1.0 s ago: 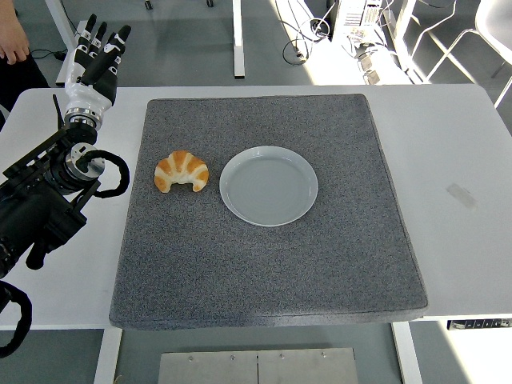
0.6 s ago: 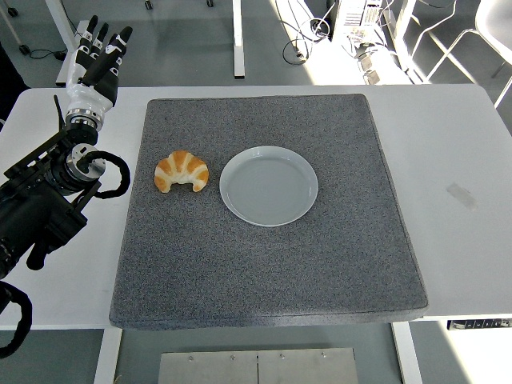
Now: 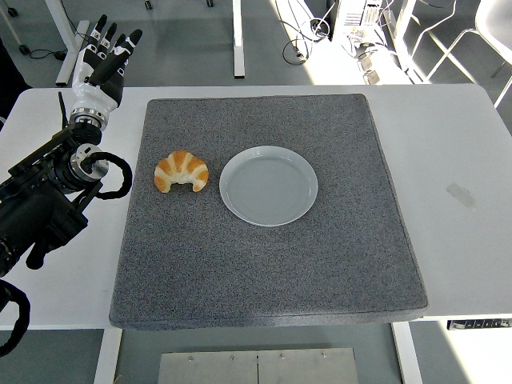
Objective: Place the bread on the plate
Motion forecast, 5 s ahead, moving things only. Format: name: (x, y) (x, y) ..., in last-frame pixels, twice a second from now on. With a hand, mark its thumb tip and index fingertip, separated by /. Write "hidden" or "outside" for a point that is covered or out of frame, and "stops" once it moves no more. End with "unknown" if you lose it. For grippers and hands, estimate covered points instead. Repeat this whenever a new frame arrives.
left robot hand: (139, 31)/(104, 16) (126, 27)/(89, 11) (130, 9)/(94, 0) (143, 34)/(116, 2) (169, 82)/(155, 17) (169, 131)/(179, 64) (167, 161)/(186, 100) (168, 181)/(191, 122) (169, 187)/(193, 136) (177, 176)/(193, 151) (180, 175)/(193, 158)

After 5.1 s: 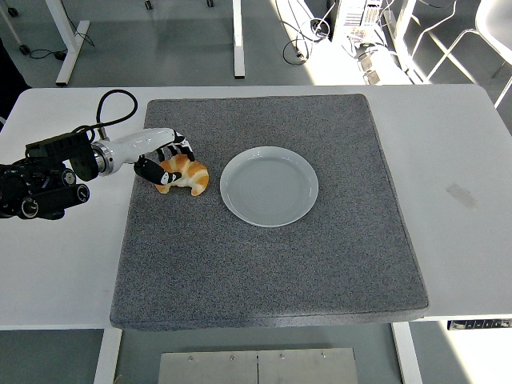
croissant bread: (182, 174) (184, 156) (175, 112) (207, 117) (249, 146) (264, 171) (262, 178) stops
left robot hand: (181, 175)/(194, 159) (183, 156)/(195, 141) (173, 114)/(185, 97) (205, 118)/(217, 101) (247, 147)/(260, 132) (263, 171)/(276, 157) (260, 176)/(278, 146) (244, 135)/(253, 88) (209, 44)/(182, 12) (142, 5)/(104, 0) (125, 0)/(84, 0)

